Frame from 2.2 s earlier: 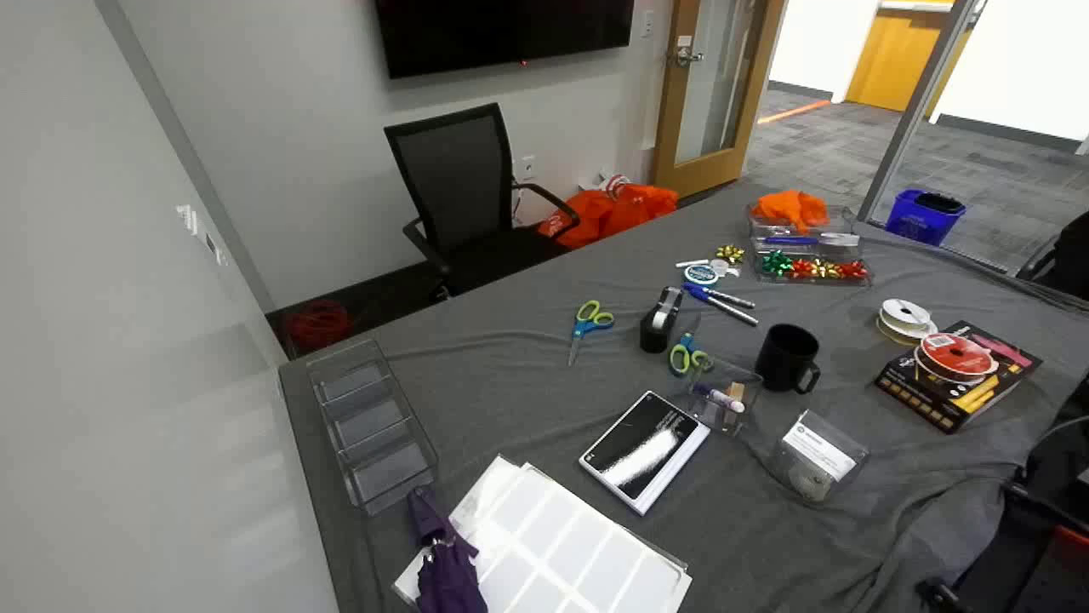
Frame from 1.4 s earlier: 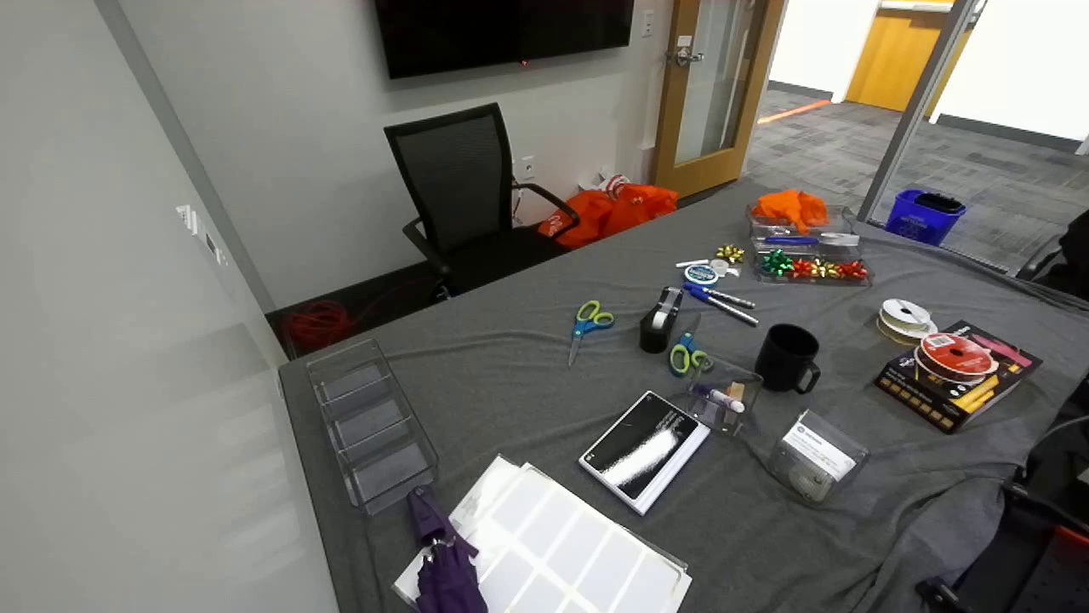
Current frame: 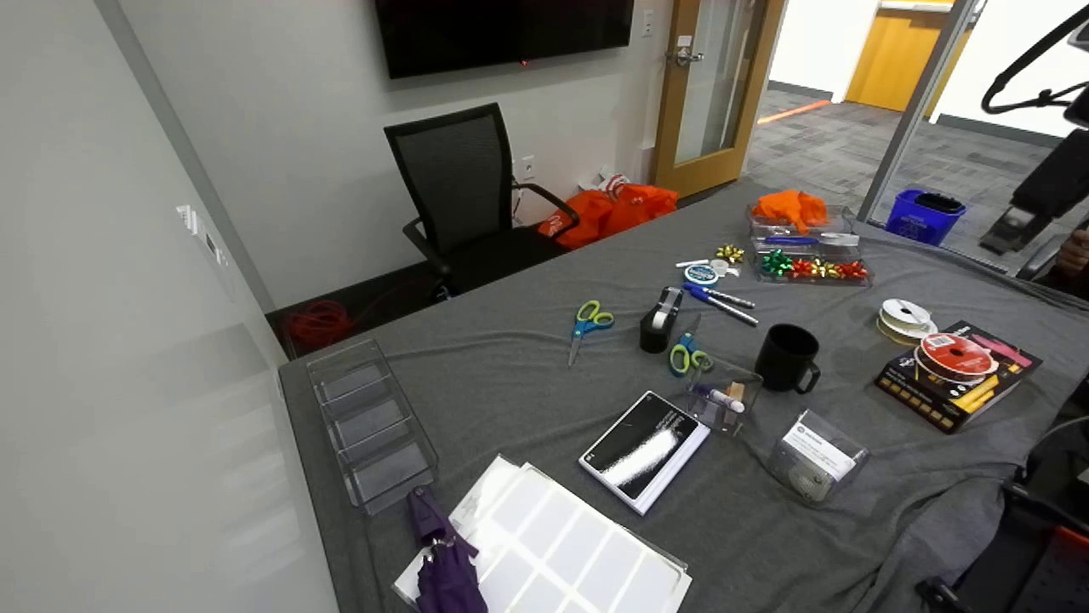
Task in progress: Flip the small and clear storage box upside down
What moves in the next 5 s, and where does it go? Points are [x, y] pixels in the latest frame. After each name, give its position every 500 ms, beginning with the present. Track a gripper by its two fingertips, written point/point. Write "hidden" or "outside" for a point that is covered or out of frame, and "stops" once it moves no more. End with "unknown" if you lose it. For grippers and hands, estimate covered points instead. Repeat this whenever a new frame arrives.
gripper: [1010, 245]/[994, 249] [944, 286]/[905, 287] [932, 292]/[890, 294] [897, 314]/[864, 338] [863, 325]/[854, 369] [865, 315]/[870, 368] [826, 321]/[826, 374] [768, 385]/[787, 441] [765, 408]/[813, 461] [770, 405]/[828, 453] [767, 417]/[828, 463]

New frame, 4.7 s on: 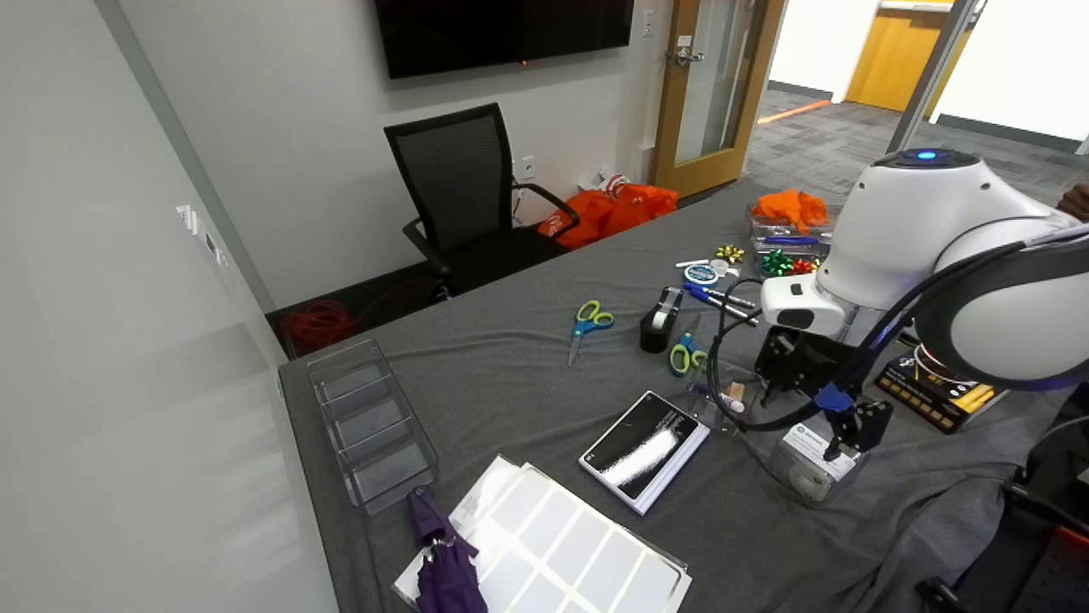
small clear storage box: [817, 456] [817, 456] [817, 456] [817, 456] [826, 455] [837, 451] [838, 440] [853, 419] stops
gripper: [770, 406]/[828, 453] [767, 429]/[823, 469] [776, 468]/[800, 484] [781, 484]/[781, 484] [792, 470]/[793, 471] [818, 467]/[818, 467] [820, 443]/[820, 443] [853, 422]/[853, 422] [882, 413]/[883, 413] [868, 438]/[869, 438] [840, 437]/[874, 450]

